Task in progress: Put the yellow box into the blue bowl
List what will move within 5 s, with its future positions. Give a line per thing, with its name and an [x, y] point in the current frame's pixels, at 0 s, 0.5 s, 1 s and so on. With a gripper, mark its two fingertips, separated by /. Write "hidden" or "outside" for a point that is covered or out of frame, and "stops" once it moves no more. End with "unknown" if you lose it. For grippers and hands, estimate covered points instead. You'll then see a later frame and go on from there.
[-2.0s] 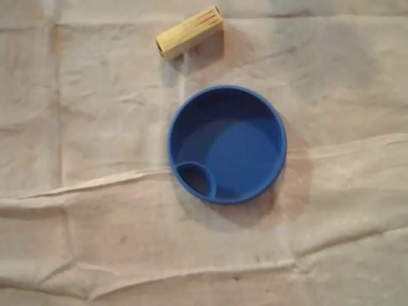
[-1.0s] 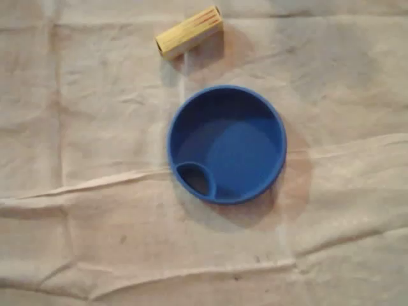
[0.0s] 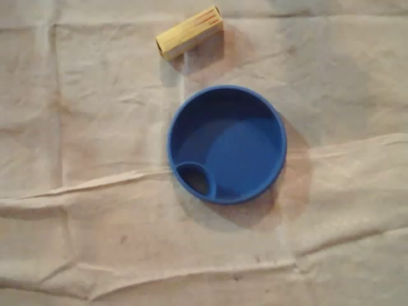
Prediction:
black robot gripper: outside outside outside outside [216, 6]/[209, 0] [227, 21]/[213, 2] [228, 25]/[213, 4] [231, 35]/[214, 8] [232, 31]/[214, 11] [226, 34]/[211, 14] [221, 38]/[208, 17]

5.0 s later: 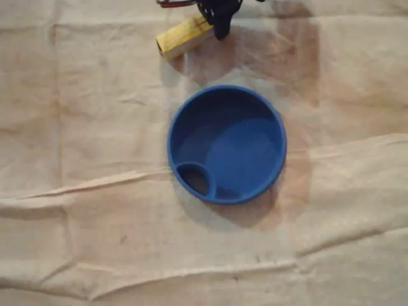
yellow box: [190, 33] [193, 26] [196, 18] [205, 18] [237, 45] [241, 95] [220, 127] [216, 132] [233, 136] [242, 137] [242, 137]
black robot gripper: [221, 38]/[208, 17] [223, 27]/[210, 11] [225, 15]/[212, 5] [234, 11]/[221, 3] [267, 35]/[254, 18] [273, 88]/[260, 66] [253, 121]/[242, 101] [249, 127]/[238, 105] [250, 127]/[238, 104] [233, 115]/[223, 93] outside

